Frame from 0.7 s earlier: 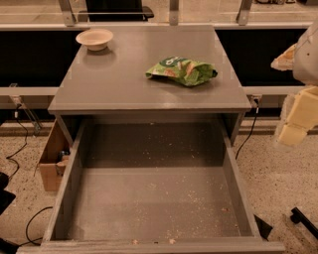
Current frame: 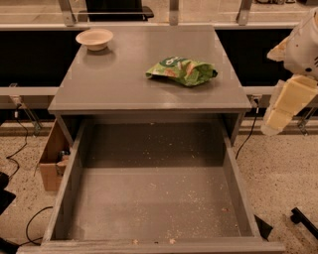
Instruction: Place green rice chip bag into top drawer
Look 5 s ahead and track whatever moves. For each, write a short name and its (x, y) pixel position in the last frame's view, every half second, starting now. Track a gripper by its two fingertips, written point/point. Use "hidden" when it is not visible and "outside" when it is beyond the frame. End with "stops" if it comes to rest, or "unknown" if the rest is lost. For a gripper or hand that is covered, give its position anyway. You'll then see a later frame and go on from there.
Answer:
green rice chip bag: (182, 71) (182, 71) (182, 71) (182, 71) (182, 71) (181, 68) (179, 65) (178, 62) (178, 61) (178, 60) (179, 59)
robot gripper: (268, 56)/(267, 131) (250, 38)/(249, 109) (232, 20)/(230, 87) (216, 11)/(213, 73) (201, 21)/(197, 74) (194, 33)/(192, 74) (187, 45)/(187, 74) (182, 53)/(183, 73) (181, 53)/(182, 69) (181, 53)/(182, 66) (183, 50)/(183, 63)

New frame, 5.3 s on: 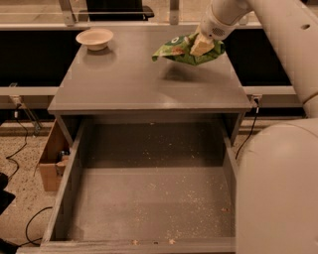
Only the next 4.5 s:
green rice chip bag: (189, 49) (197, 35) (197, 54) (198, 121) (196, 178) (195, 179) (195, 180) (195, 189) (195, 197) (195, 197)
robot gripper: (193, 40)/(192, 54) (204, 27)/(202, 42) (208, 43)/(204, 61) (210, 109)/(208, 127) (206, 166)/(204, 182) (205, 166)/(203, 183) (204, 167)/(202, 185) (208, 153)/(208, 196) (212, 138)/(213, 208) (226, 125)/(229, 198)

